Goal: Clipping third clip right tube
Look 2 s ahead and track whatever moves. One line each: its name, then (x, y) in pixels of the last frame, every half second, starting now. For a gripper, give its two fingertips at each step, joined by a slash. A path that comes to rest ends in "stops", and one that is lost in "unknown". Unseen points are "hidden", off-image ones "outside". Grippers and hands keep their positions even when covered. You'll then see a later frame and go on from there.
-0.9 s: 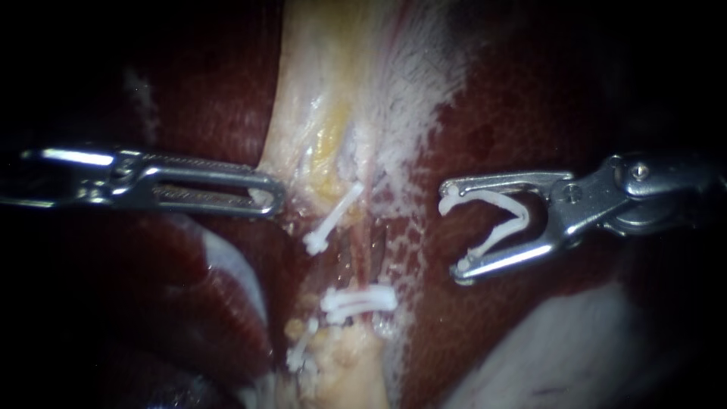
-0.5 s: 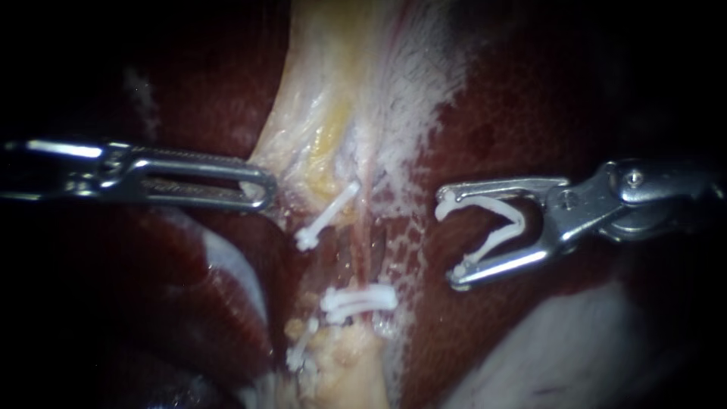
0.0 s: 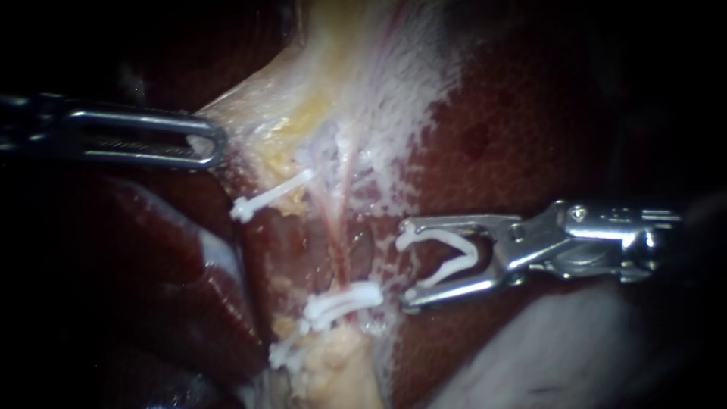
open white surgical clip: (440, 256) (401, 260) (374, 274) (361, 275) (349, 276)
left gripper: (223, 143)/(220, 152) (223, 158)/(220, 166) (224, 160)/(222, 168) stops
right gripper: (400, 226)/(404, 303) (365, 235)/(366, 304) (337, 251)/(340, 318) (326, 252)/(327, 316) (314, 253)/(314, 313)

